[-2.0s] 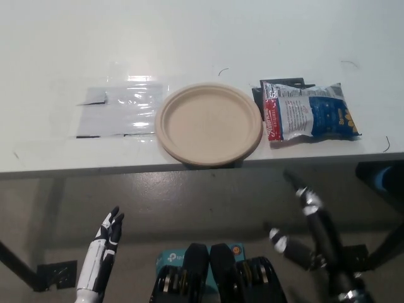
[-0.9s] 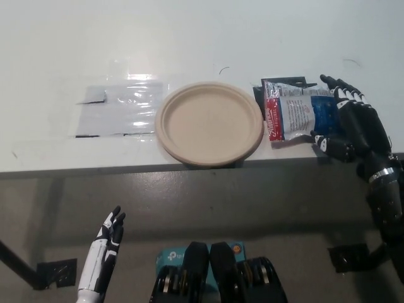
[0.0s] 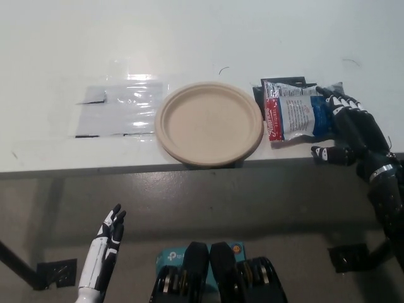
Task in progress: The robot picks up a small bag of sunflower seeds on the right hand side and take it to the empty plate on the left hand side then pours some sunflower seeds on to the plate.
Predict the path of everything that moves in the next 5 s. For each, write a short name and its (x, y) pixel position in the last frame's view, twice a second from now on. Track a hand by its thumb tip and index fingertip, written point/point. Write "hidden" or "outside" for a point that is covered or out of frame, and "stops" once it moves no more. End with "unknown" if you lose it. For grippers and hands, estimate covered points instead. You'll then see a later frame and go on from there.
red, white and blue sunflower seed bag: (309, 112) (309, 112) (309, 112) (309, 112) (309, 111) (309, 103) (312, 92) (293, 79) (272, 73) (257, 79) (253, 90)
left robot hand: (124, 211)/(119, 205) (123, 211)/(118, 205) (122, 210)/(117, 204) (122, 210)/(117, 204) (122, 210)/(116, 203) (121, 210)/(116, 203) (118, 203)/(112, 197) stops
right robot hand: (312, 148)/(316, 88) (311, 148)/(314, 86) (312, 144)/(314, 82) (314, 140)/(316, 87) (314, 135)/(311, 86) (312, 122)/(311, 84) (311, 106)/(317, 81) (287, 97)/(295, 69) (272, 90)/(273, 63) (263, 95)/(257, 69) (261, 104)/(252, 80)

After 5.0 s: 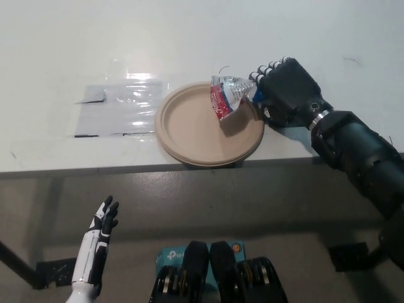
red, white and blue sunflower seed bag: (253, 90) (251, 84) (247, 81) (250, 85) (249, 82) (246, 76) (245, 74) (243, 74) (243, 76) (247, 80) (248, 82)
left robot hand: (117, 203)/(111, 196) (117, 201)/(111, 195) (117, 198)/(111, 191) (117, 195)/(111, 188) (117, 192)/(110, 186) (117, 191)/(110, 184) (116, 189)/(110, 183) stops
right robot hand: (261, 104)/(252, 80) (261, 97)/(248, 75) (259, 93)/(243, 73) (260, 97)/(244, 78) (260, 92)/(242, 76) (256, 86)/(239, 71) (254, 85)/(236, 70) (252, 84)/(234, 72) (251, 86)/(233, 73) (255, 90)/(238, 76) (257, 91)/(240, 78)

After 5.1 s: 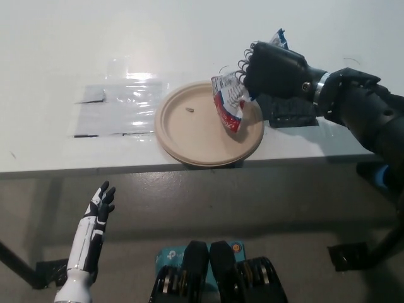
red, white and blue sunflower seed bag: (249, 82) (254, 81) (248, 79) (256, 64) (283, 58) (306, 62) (311, 86) (304, 98) stops
left robot hand: (114, 188)/(107, 182) (112, 189)/(105, 183) (111, 189)/(105, 183) (110, 190)/(103, 183) (108, 195)/(102, 189) (103, 200)/(96, 193) (102, 203)/(95, 197) (103, 205)/(96, 199) (102, 204)/(95, 198) (101, 201)/(94, 195) (105, 183)/(99, 174)
right robot hand: (257, 92)/(240, 78) (261, 91)/(244, 77) (257, 89)/(239, 75) (264, 78)/(250, 56) (284, 74)/(281, 44) (301, 75)/(300, 44) (304, 101)/(306, 57) (283, 121)/(292, 68) (268, 122)/(276, 66) (265, 114)/(266, 45) (259, 164)/(282, 67)

